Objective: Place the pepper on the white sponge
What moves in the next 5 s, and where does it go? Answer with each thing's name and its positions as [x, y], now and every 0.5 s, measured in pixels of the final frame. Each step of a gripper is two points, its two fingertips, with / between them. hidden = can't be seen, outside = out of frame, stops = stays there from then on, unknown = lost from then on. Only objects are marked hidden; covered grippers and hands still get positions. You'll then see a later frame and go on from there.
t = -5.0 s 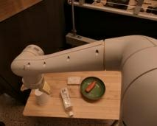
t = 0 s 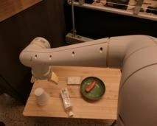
robot's right gripper: [55, 83]/[32, 82] [55, 82]/[33, 82] [65, 82]/[44, 77] [79, 84]/[61, 75] [87, 87]/[71, 77] [93, 89]/[78, 78] [95, 90]/[81, 80] [96, 92]/[83, 82] [96, 90]/[83, 80] [95, 89]/[82, 80] [96, 90]/[83, 81]

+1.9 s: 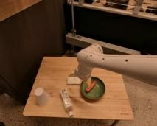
robot's right gripper: [85, 86]/[69, 76] [93, 88]/[78, 78] [95, 90]/[81, 79] [96, 92]/[83, 82] [96, 90]/[82, 80] [95, 89]/[82, 80] [96, 89]/[82, 81] [97, 92]/[84, 82] [94, 90]/[87, 84] [94, 89]/[87, 84] [98, 89]/[85, 80]

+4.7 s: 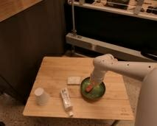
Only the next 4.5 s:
red pepper: [91, 87] [91, 87] [91, 87] [91, 87] [91, 87] [91, 86] [89, 84] [85, 81] [82, 82] [80, 82]
robot's right gripper: [96, 88]/[86, 81] [97, 91]/[84, 81] [96, 91]/[83, 82] [96, 92]/[84, 83] [93, 90]/[86, 85] [92, 88]/[88, 85] [89, 82]/[88, 82] [83, 81]/[82, 80] [80, 81]/[79, 81] [79, 82]/[78, 82]

